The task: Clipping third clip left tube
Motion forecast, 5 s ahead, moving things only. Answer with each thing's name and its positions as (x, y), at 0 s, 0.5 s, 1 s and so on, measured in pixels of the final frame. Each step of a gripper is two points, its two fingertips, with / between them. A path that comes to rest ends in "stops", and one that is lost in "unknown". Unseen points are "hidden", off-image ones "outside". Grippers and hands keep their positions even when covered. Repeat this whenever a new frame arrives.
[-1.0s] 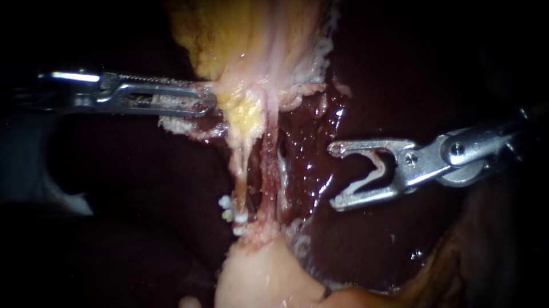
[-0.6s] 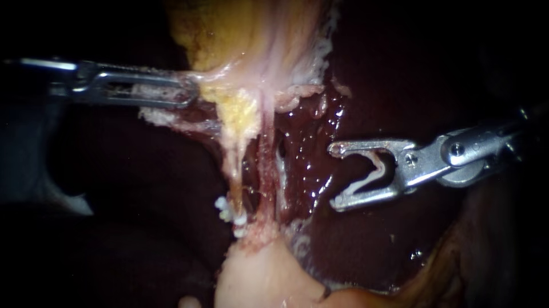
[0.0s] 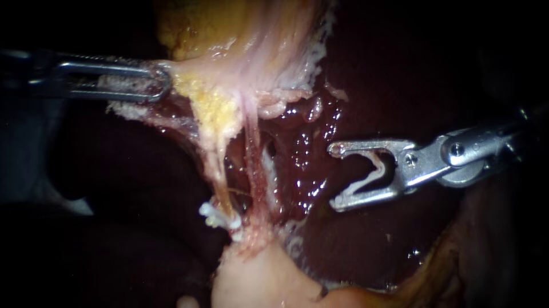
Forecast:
white surgical clip: (361, 174) (336, 187) (298, 198) (281, 192) (264, 187) (242, 188) (217, 184) (204, 170) (201, 170) (199, 170) (195, 170)
right gripper: (329, 149)/(331, 205) (303, 162)/(304, 222) (265, 175)/(264, 232) (249, 171)/(246, 227) (232, 167)/(227, 223) (213, 170)/(206, 224) (189, 169)/(181, 220) (172, 154)/(165, 203) (167, 152)/(158, 200) (164, 156)/(157, 198) (161, 164)/(158, 181)

